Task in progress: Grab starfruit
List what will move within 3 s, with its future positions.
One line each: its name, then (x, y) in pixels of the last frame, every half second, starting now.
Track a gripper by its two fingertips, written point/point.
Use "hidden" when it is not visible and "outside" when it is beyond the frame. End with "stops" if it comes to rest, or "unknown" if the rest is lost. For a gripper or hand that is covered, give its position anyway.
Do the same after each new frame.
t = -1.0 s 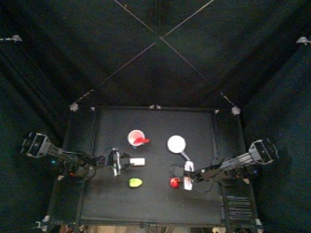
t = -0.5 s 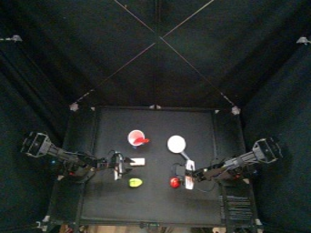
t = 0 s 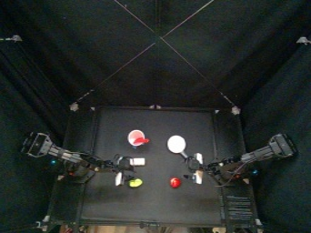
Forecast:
robot's left gripper: (137, 169)/(137, 179) (135, 176)/(134, 185) (137, 172)/(136, 182) (134, 167)/(134, 177) (136, 174)/(136, 185) (138, 178)/(138, 189) (137, 179)/(138, 190)
robot's right gripper: (180, 176)/(181, 164) (187, 182)/(185, 170) stops

